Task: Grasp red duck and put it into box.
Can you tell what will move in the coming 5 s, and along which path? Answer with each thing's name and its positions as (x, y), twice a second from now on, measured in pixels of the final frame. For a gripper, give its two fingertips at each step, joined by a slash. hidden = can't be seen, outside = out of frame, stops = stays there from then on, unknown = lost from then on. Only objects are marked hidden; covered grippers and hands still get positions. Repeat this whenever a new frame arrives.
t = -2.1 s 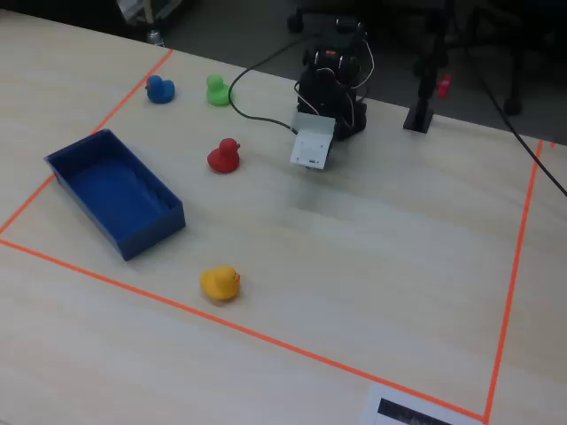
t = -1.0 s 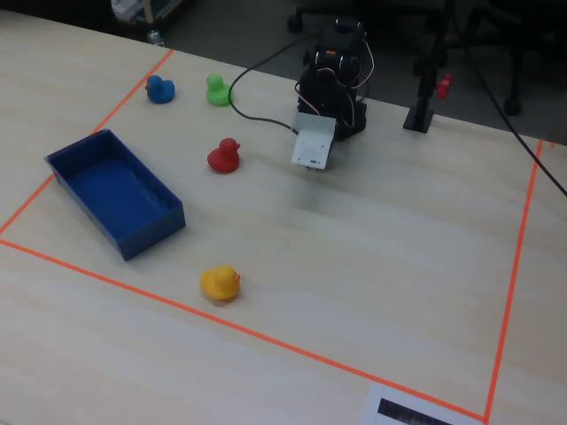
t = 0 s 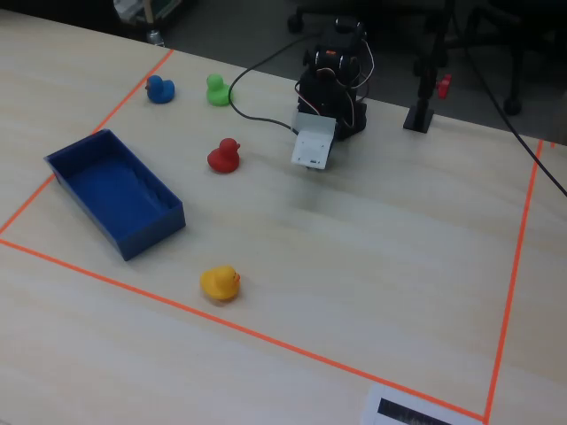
gripper: (311, 169)/(312, 169) (311, 169)/(311, 169) (297, 173)/(298, 173) (260, 149)/(261, 149) (209, 109)/(216, 115) (226, 99)/(242, 112) (228, 114)/(235, 128) (223, 130)/(232, 148) (226, 140)/(236, 158) (226, 143)/(235, 159) (224, 145)/(234, 161)

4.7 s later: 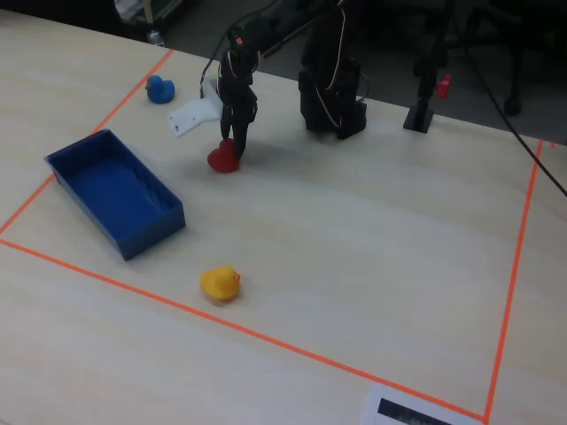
red rubber duck: (224, 157) (224, 157) (221, 152) (184, 141) (152, 152) (127, 183) (119, 208) (120, 216) stops
gripper: (225, 143)/(234, 159) (221, 145)/(231, 161) (221, 145)/(223, 148) (188, 138)/(189, 141) (155, 148)/(156, 151) (123, 185)/(124, 188) (115, 193)/(117, 201) (106, 171)/(105, 174) (224, 146)/(224, 146) (300, 154)/(300, 154) (310, 170)/(310, 170)

